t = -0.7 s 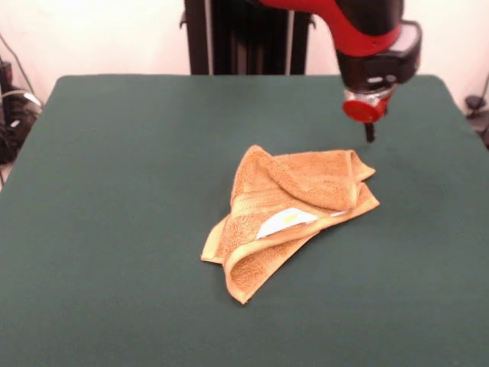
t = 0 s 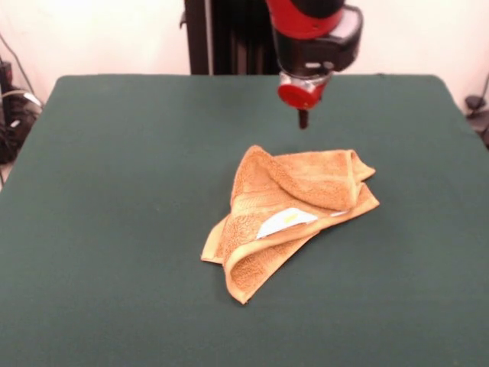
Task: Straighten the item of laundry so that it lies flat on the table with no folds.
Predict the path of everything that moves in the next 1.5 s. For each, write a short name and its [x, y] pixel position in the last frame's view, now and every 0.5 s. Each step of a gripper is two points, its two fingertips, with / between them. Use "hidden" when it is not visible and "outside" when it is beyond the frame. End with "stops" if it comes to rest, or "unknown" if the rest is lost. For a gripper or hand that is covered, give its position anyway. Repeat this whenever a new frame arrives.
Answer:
gripper: [300, 121]/[311, 101] [280, 112]/[291, 93] [261, 137]/[276, 120] [248, 154]/[267, 140]

